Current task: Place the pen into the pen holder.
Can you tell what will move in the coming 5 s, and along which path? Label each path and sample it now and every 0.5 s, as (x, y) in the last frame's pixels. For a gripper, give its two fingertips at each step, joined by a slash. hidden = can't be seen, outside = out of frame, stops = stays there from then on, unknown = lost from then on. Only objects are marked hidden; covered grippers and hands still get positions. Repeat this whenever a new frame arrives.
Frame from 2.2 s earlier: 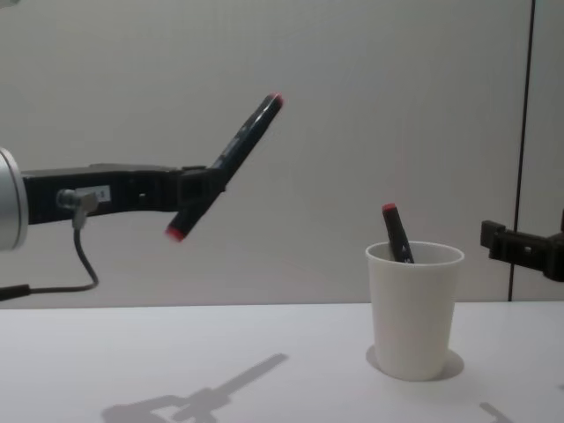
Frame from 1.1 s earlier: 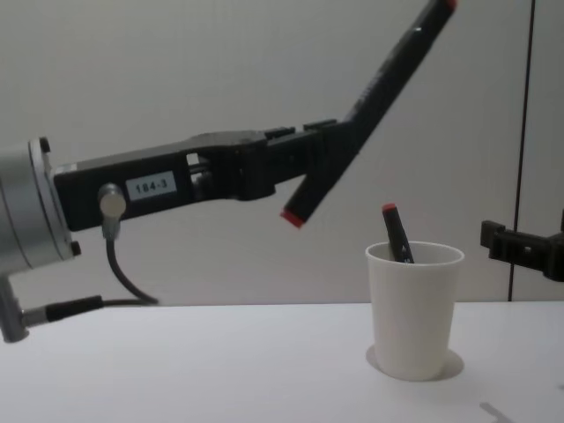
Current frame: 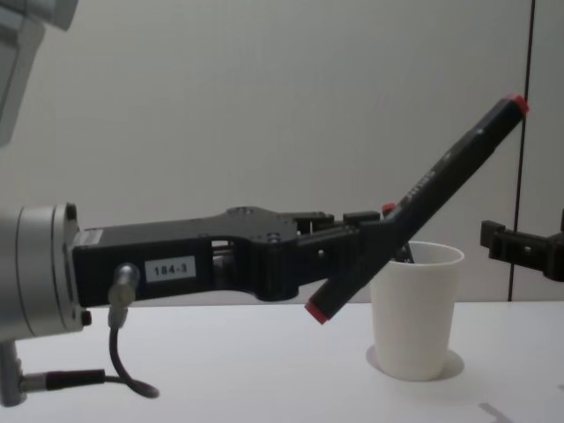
black marker with red ends: (418, 209) (419, 218) stops
left gripper: (386, 241)/(367, 225) (386, 249)/(368, 232) stops
right gripper: (490, 234)/(562, 221) (484, 219)/(559, 208) (507, 207)/(561, 207) (531, 209)/(562, 222) (544, 216)/(562, 240) (522, 198)/(539, 235) (491, 173)/(507, 224) (460, 149)/(476, 213) (449, 141)/(468, 205) (443, 137)/(467, 198) (437, 133)/(465, 190)

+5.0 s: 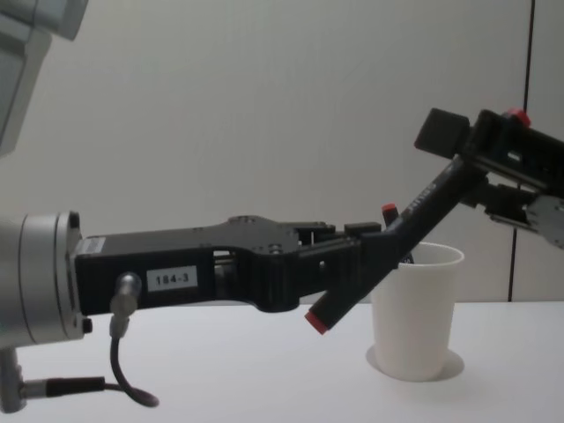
black marker with red ends: (419, 221) (419, 221) (419, 221) (428, 227) (444, 238) (455, 243) (477, 235) (514, 208) (520, 171) (492, 141) (463, 113)
left gripper: (386, 252)/(368, 235) (386, 252)/(368, 235) (386, 252)/(368, 235) (392, 255)/(365, 234) (403, 259)/(359, 233) (411, 264)/(353, 231) stops
right gripper: (437, 133)/(465, 190) (436, 134)/(462, 183) (442, 143)/(455, 173) (445, 148)/(452, 168) (446, 148)/(453, 168) (448, 147)/(455, 167) (470, 145)/(477, 163) (508, 131)/(518, 146) (512, 105)/(526, 115) (479, 83)/(496, 88) (445, 59)/(464, 63)

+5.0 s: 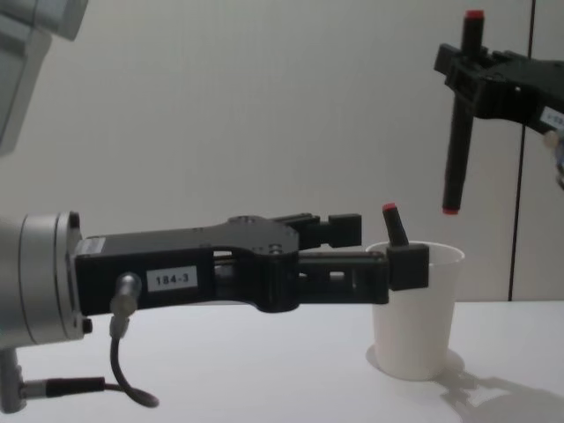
black marker with red ends: (463, 113) (439, 122) (416, 166) (393, 216) (391, 275) (391, 286) (408, 290) (414, 291) stops
left gripper: (413, 267)/(349, 230) (413, 267)/(349, 230) (413, 267)/(349, 230) (413, 267)/(349, 230) (413, 267)/(349, 230) (413, 267)/(349, 230) (413, 267)/(349, 230) (402, 266)/(334, 230) (386, 264)/(314, 230) (361, 256)/(285, 224) (330, 244)/(252, 214)
right gripper: (445, 59)/(464, 63) (420, 71)/(439, 74) (397, 118)/(416, 119) (373, 156)/(398, 153) (353, 169)/(402, 161) (360, 165)/(426, 157) (414, 157)/(487, 152) (446, 174)/(523, 168) (467, 201)/(545, 192) (486, 228)/(561, 216) (490, 234)/(562, 221)

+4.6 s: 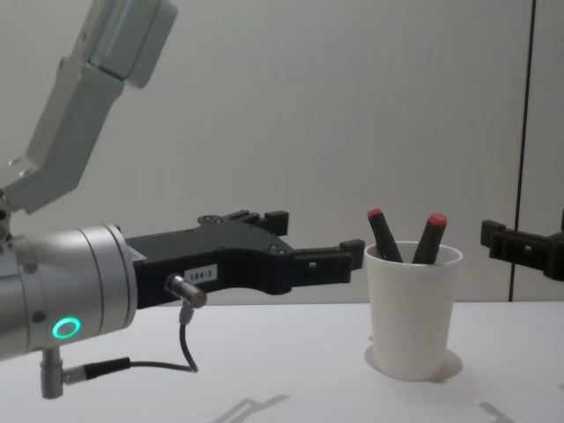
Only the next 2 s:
left gripper: (355, 255)/(279, 223) (324, 241)/(246, 211) (308, 233)/(228, 204) (292, 224)/(210, 196) (279, 218)/(196, 189)

